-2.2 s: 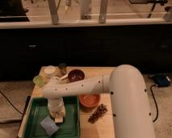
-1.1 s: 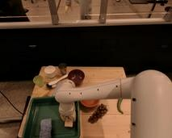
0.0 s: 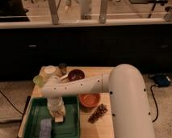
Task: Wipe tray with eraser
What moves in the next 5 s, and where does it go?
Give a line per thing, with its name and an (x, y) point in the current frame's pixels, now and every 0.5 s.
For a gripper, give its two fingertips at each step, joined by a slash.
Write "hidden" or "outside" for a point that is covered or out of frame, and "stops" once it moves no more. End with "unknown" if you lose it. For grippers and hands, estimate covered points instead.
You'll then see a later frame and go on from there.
wooden block eraser: (59, 117) (63, 127) (71, 123) (69, 114) (59, 116) (61, 122) (66, 124) (68, 118) (61, 115) (62, 119) (66, 120)
robot's right gripper: (58, 118)/(56, 118) (61, 129)/(60, 129) (70, 125)/(69, 124) (67, 115)/(66, 115) (56, 116)/(55, 116) (58, 127)/(56, 127) (67, 127)/(66, 127) (67, 119)/(65, 119) (60, 116)/(58, 116) (58, 121)/(57, 121) (66, 123)/(65, 124)

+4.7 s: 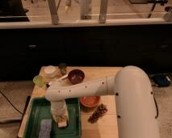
wooden block eraser: (63, 121) (68, 119) (68, 117) stops
robot's right gripper: (61, 123)/(60, 124) (67, 121)/(66, 121) (67, 118)/(65, 119) stops

